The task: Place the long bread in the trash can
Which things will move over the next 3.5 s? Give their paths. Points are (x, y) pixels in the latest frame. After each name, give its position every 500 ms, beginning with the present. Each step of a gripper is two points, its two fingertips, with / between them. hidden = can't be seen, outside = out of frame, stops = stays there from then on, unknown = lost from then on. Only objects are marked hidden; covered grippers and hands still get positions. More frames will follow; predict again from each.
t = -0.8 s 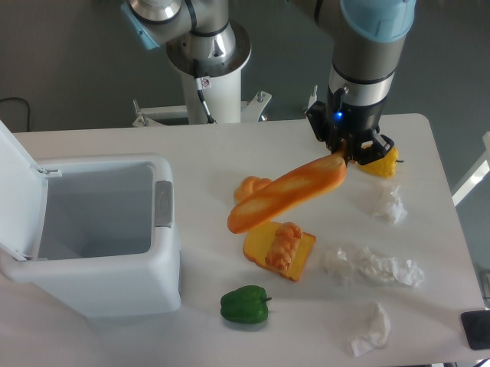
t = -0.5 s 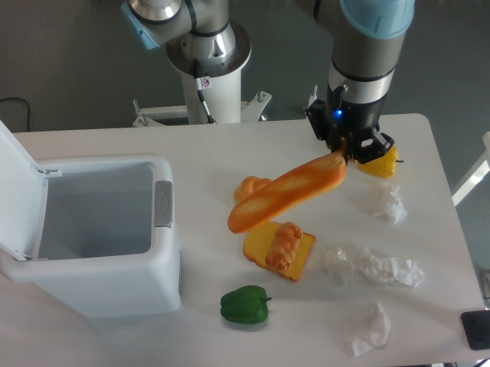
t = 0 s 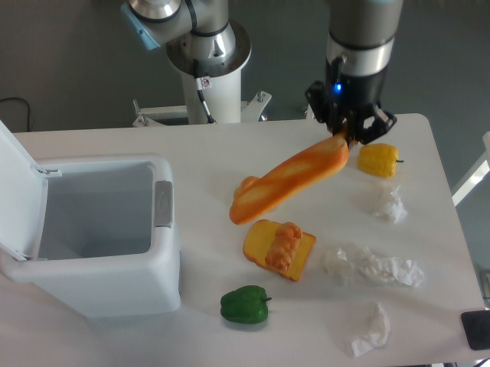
long bread: (290, 180) (259, 145) (218, 122) (180, 146) (141, 169) (118, 215) (110, 251) (112, 258)
gripper: (346, 147)/(344, 147) (320, 91)/(319, 91) (282, 75)/(281, 74) (218, 109)/(217, 108) (192, 142)/(187, 139) (197, 156)/(155, 131) (197, 156)/(152, 132) (252, 173)/(201, 158)

